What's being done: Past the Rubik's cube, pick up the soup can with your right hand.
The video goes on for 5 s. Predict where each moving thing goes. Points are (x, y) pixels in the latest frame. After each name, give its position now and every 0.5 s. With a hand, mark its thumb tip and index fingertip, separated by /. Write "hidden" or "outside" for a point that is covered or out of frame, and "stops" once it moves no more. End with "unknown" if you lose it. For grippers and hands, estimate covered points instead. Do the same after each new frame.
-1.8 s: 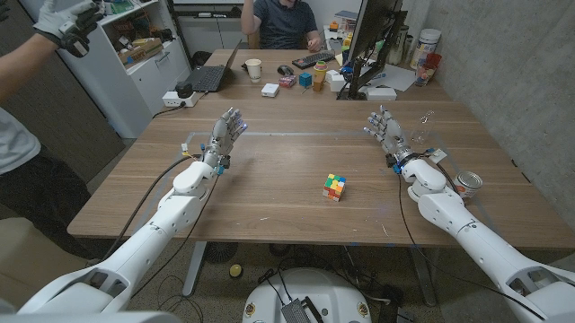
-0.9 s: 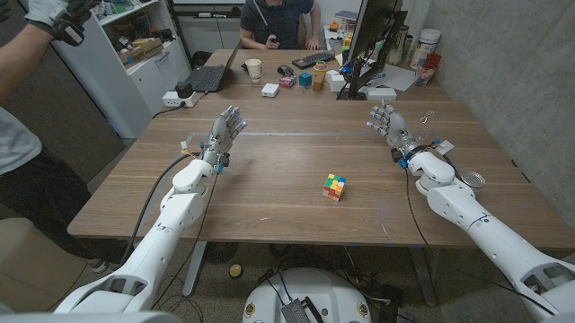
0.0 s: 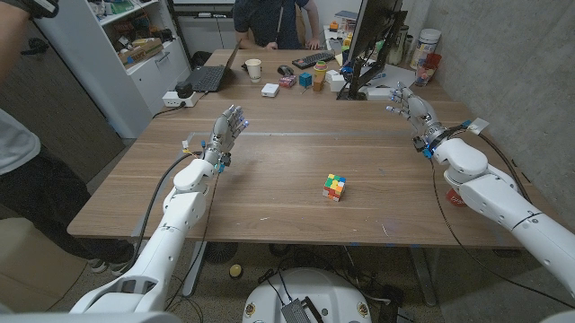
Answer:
left robot hand: (233, 106)/(240, 108) (233, 106)/(241, 108) (235, 105)/(242, 107) (240, 104)/(247, 106) (245, 102)/(252, 104) (249, 100)/(258, 102) (252, 97)/(261, 98) stops
right robot hand: (399, 83)/(392, 91) (410, 77)/(406, 77) (423, 74)/(418, 70) (436, 75)/(437, 70) (450, 82)/(462, 75) (465, 92)/(487, 81) (476, 103)/(502, 88) (477, 111)/(505, 94) (475, 121)/(502, 103) (474, 130)/(499, 114) (473, 139)/(496, 124)
seated person's hand, image right: (309, 45)/(312, 49) (303, 46)/(305, 50) (289, 41)/(288, 47) outside outside outside outside outside outside outside outside

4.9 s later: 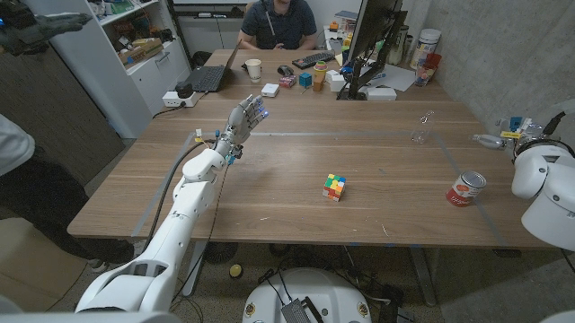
right robot hand: (473, 137)/(497, 122) (469, 146)/(491, 132) (465, 155)/(486, 141) (458, 163)/(478, 149) (449, 170)/(469, 156) (443, 175)/(462, 162) (441, 181)/(459, 166) (447, 186)/(460, 169) (453, 191)/(462, 172) (458, 192)/(465, 173) (460, 191)/(467, 172)
operator's gloved right hand: (65, 17)/(91, 16) (68, 27)/(94, 28) (72, 37)/(97, 39) (75, 46)/(100, 49) (78, 53)/(104, 57) (79, 59)/(106, 63) (77, 67)/(107, 68) (73, 78)/(107, 74) (70, 83)/(102, 82) (66, 78)/(95, 82) (57, 63)/(85, 70)

